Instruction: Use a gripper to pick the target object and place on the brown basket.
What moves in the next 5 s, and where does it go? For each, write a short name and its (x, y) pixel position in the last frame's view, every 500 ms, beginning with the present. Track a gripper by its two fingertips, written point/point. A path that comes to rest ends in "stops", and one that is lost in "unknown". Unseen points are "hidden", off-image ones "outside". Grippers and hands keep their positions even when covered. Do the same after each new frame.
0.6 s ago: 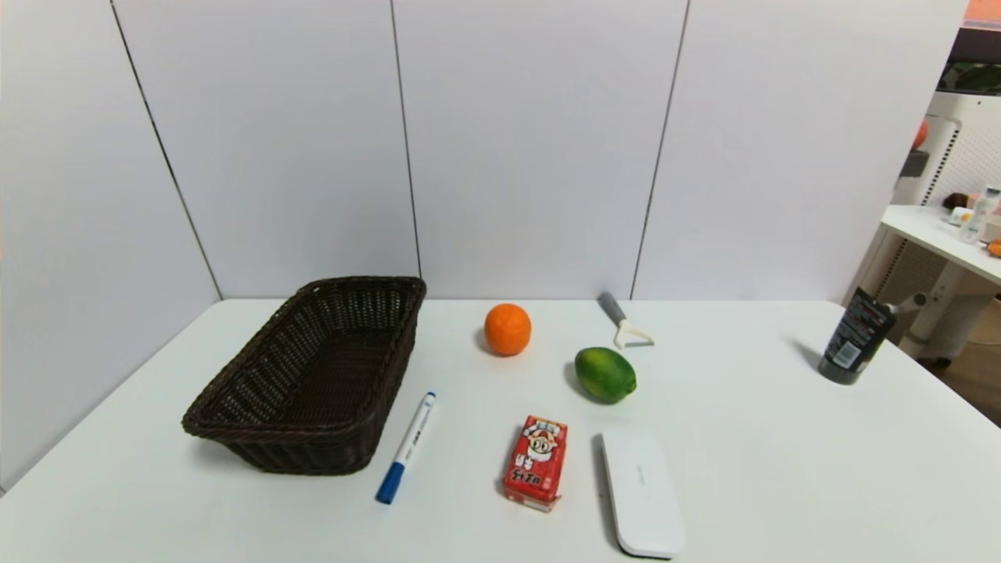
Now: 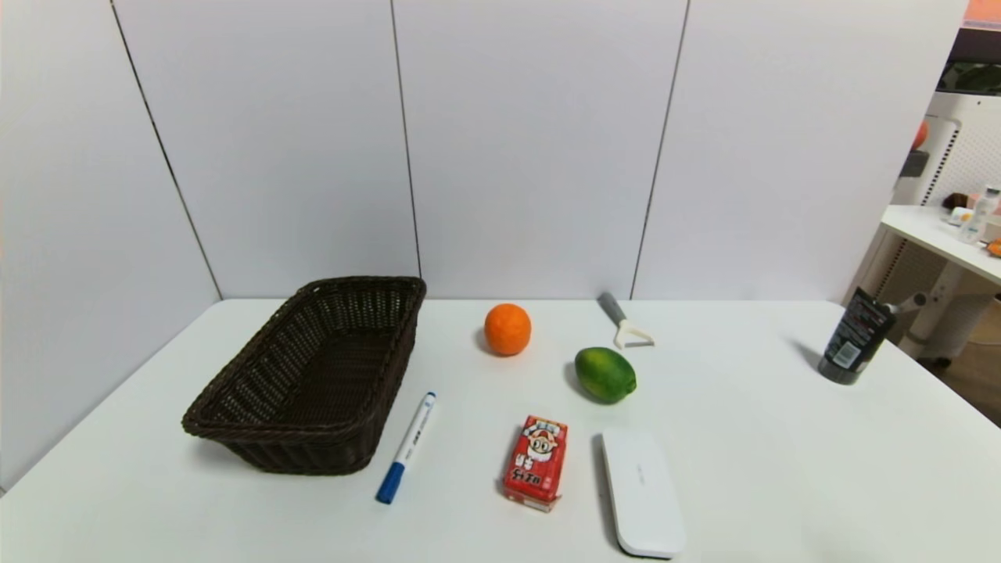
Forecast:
white rectangular case: (643, 493) (643, 493) (643, 493) (643, 493) (643, 493) (643, 493) (643, 493) (643, 493) (648, 478) (661, 402) (567, 289)
robot's right gripper: outside (809, 361)/(867, 312) (691, 410)/(759, 388) (649, 421)/(732, 416) (616, 442)/(705, 443) (607, 468)/(699, 473) (600, 482)/(690, 484) (616, 489)/(668, 491) (618, 476)/(669, 479) (643, 409)/(694, 406) (526, 253)/(574, 248)

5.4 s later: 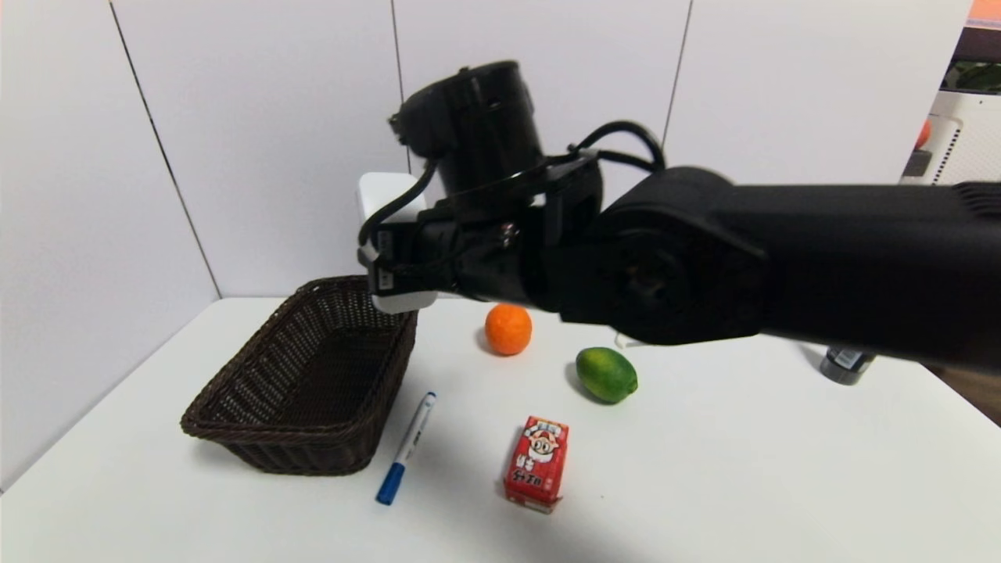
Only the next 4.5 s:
white rectangular case: (397, 242) (376, 276) (356, 310) (345, 343) (341, 374) (339, 391) stops
robot's right gripper: (379, 248)/(428, 243) (302, 320)/(351, 308) (298, 349)/(357, 332) (290, 328)/(369, 309) (526, 296)/(601, 285) (793, 399)/(895, 392) (961, 558)/outside outside outside outside

